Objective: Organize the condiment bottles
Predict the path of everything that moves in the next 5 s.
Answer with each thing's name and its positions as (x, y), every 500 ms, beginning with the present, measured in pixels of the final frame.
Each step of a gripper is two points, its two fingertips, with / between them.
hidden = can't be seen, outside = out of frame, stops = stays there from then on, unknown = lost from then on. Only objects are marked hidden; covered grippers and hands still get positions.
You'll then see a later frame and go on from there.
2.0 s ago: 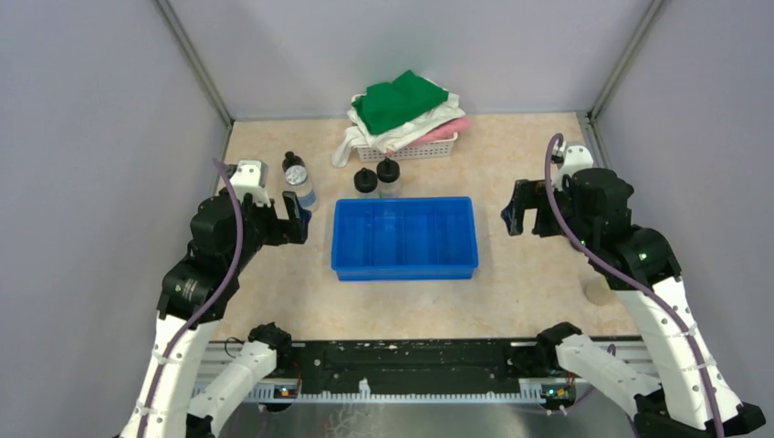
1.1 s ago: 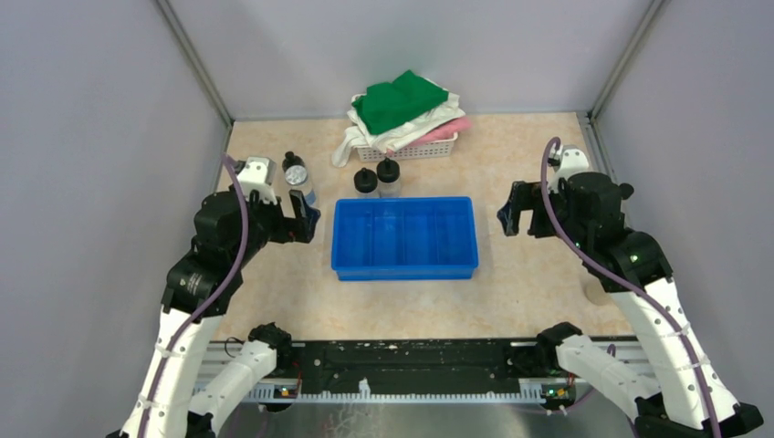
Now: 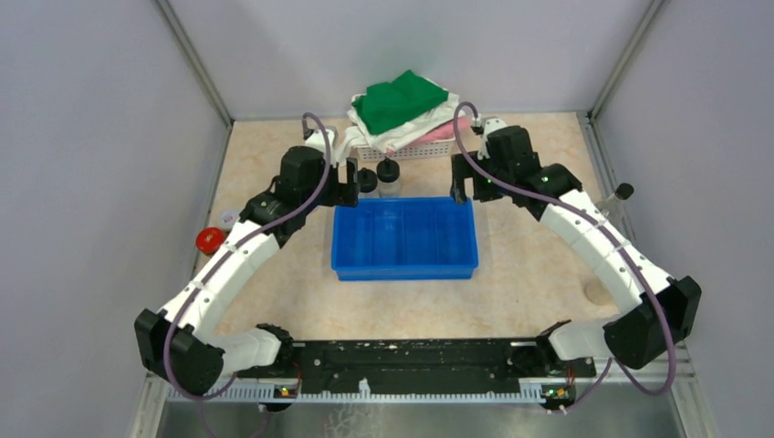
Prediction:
small black-capped shaker bottle: (388, 178) (388, 178) (388, 178) (388, 178) (388, 178) (388, 178) (394, 169) (419, 162) (435, 188) (437, 192) (434, 199)
robot's left gripper: (323, 183)/(358, 187) (330, 176)/(364, 181) (335, 171)/(368, 176) (340, 179)/(372, 183) (340, 179)/(372, 183) (338, 182)/(370, 186) (337, 184)/(370, 188) (350, 187)/(380, 191) (353, 186)/(374, 189) (354, 184)/(375, 187) (354, 178)/(375, 181)
robot's right gripper: (452, 192)/(486, 185) (411, 180)/(439, 171) (382, 177)/(407, 167) (378, 178)/(402, 168) (378, 185)/(400, 176) (376, 177)/(395, 170) (385, 167)/(404, 158) (412, 153)/(434, 143) (424, 185)/(446, 176) (426, 189)/(448, 179) (424, 196)/(446, 187)

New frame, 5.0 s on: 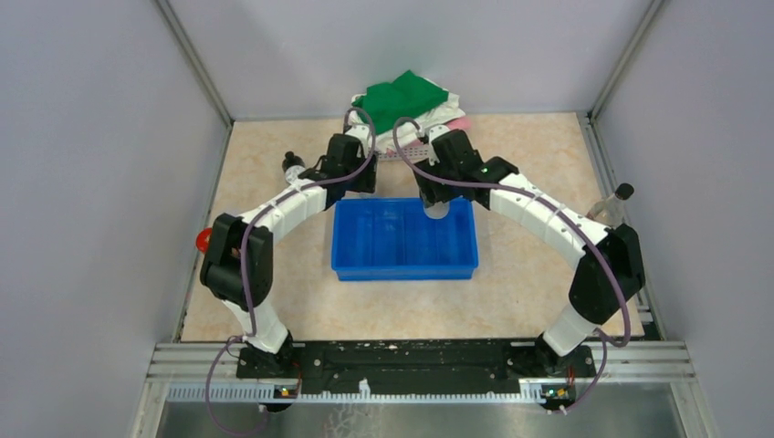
small black-capped shaker bottle: (365, 182) (353, 157) (338, 175) (345, 181) (354, 185) (365, 191) (376, 199) (386, 206) stops
small black-capped shaker bottle: (434, 200) (408, 212) (385, 213) (389, 203) (395, 190) (403, 188) (410, 196) (417, 205) (421, 209) stops
robot's left gripper: (354, 177)/(375, 180) (338, 149)/(362, 153) (317, 166)/(343, 169) (318, 178)/(343, 182) (327, 179)/(351, 183) (351, 175)/(373, 181) (369, 196)/(389, 204) (375, 196)/(394, 204) (373, 205)/(393, 213) (371, 202)/(395, 211) (370, 199)/(396, 208)
robot's right gripper: (423, 197)/(445, 187) (396, 211)/(417, 198) (374, 213)/(392, 201) (373, 218)/(391, 205) (378, 201)/(397, 188) (411, 189)/(433, 178) (408, 198)/(429, 188) (407, 203)/(428, 194) (412, 207)/(432, 199) stops

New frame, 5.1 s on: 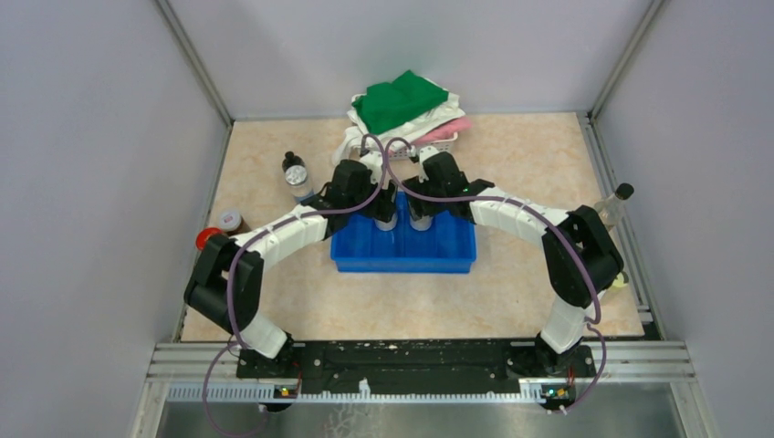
blue divided bin: (403, 232) (403, 232) (403, 232) (403, 232) (403, 232) (404, 229) (407, 217) (411, 202) stops
small black-capped shaker bottle: (385, 211) (385, 211) (385, 211) (385, 211) (385, 211) (386, 207) (389, 196) (393, 181) stops
small black-capped shaker bottle: (421, 211) (421, 211) (422, 212) (422, 212) (422, 212) (423, 209) (425, 198) (428, 182) stops
robot's left gripper: (369, 198)/(396, 208) (366, 194)/(393, 204) (340, 182)/(364, 187) (327, 222)/(347, 224) (328, 234)/(348, 234) (334, 238)/(339, 238) (341, 225)/(346, 225) (345, 209)/(350, 209) (340, 214)/(363, 216) (333, 207)/(363, 210) (311, 182)/(349, 183)
robot's right gripper: (411, 210)/(432, 201) (410, 207)/(437, 195) (452, 189)/(478, 183) (461, 224)/(483, 220) (457, 234)/(479, 230) (467, 239)/(474, 238) (472, 225)/(477, 225) (473, 208)/(478, 208) (462, 207)/(477, 205) (457, 202)/(485, 199) (484, 178)/(517, 176)

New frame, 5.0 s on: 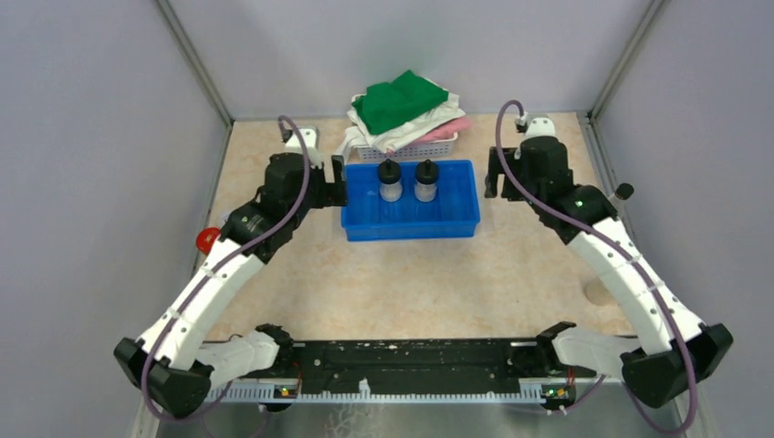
robot's left gripper: (306, 181)/(345, 182) (300, 205)/(338, 206) (306, 206)/(343, 208) (306, 206)/(342, 209) (309, 207)/(344, 210) stops
robot's right gripper: (488, 179)/(522, 178) (532, 204)/(571, 214) (568, 218)/(608, 237) (580, 216)/(618, 237) (580, 206)/(615, 225) (584, 208)/(618, 228) (586, 216)/(616, 235) (590, 220)/(610, 234) (587, 221)/(610, 237) (584, 228)/(615, 249) (586, 222)/(619, 242)

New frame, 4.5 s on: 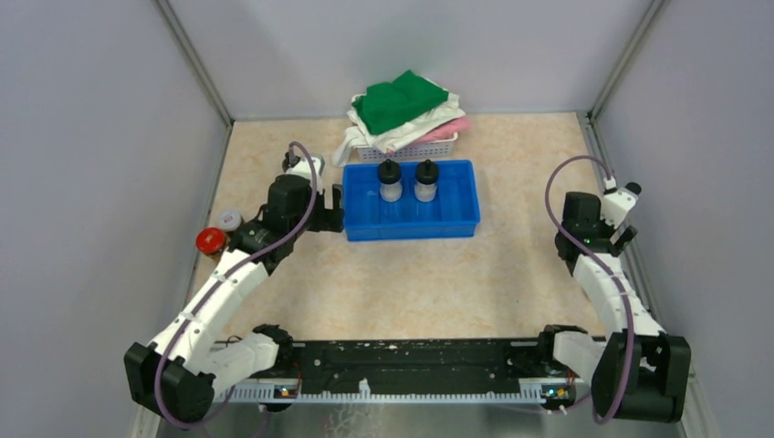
tall glass bottle with red label: (605, 220) hidden hidden hidden hidden hidden hidden hidden (553, 190) (516, 171) (509, 161)
robot's right gripper: (585, 228)/(615, 249) (586, 222)/(619, 242) (596, 199)/(630, 220) (600, 193)/(631, 211) (612, 194)/(630, 205) (615, 192)/(627, 200) (617, 204)/(628, 212) (605, 199)/(617, 207) (560, 168)/(572, 173) (518, 151)/(530, 152) (511, 146)/(523, 147)

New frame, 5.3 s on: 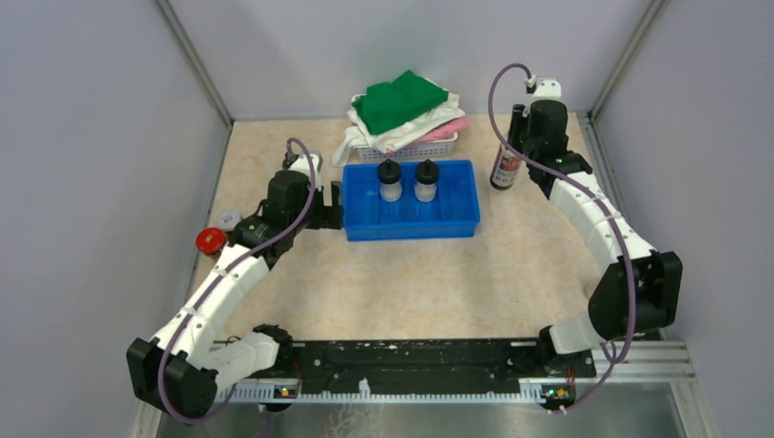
tall glass bottle with red label: (508, 151) (486, 143) (474, 137) (458, 148) (456, 160) stops
robot's left gripper: (307, 207)/(342, 210) (307, 207)/(342, 210) (307, 208)/(342, 211) (306, 210)/(342, 213) (305, 210)/(341, 213) (306, 211)/(341, 214) (307, 211)/(342, 214) (307, 209)/(342, 211) (272, 159)/(311, 156) (259, 160)/(294, 154) (275, 181)/(308, 177)
robot's right gripper: (512, 131)/(524, 131) (486, 117)/(498, 115) (472, 112)/(484, 110) (451, 125)/(462, 123) (452, 141)/(463, 139) (451, 142)/(462, 140) (448, 145)/(465, 143) (463, 136)/(494, 134) (481, 150)/(515, 150) (478, 158)/(511, 156) (476, 164)/(509, 162)

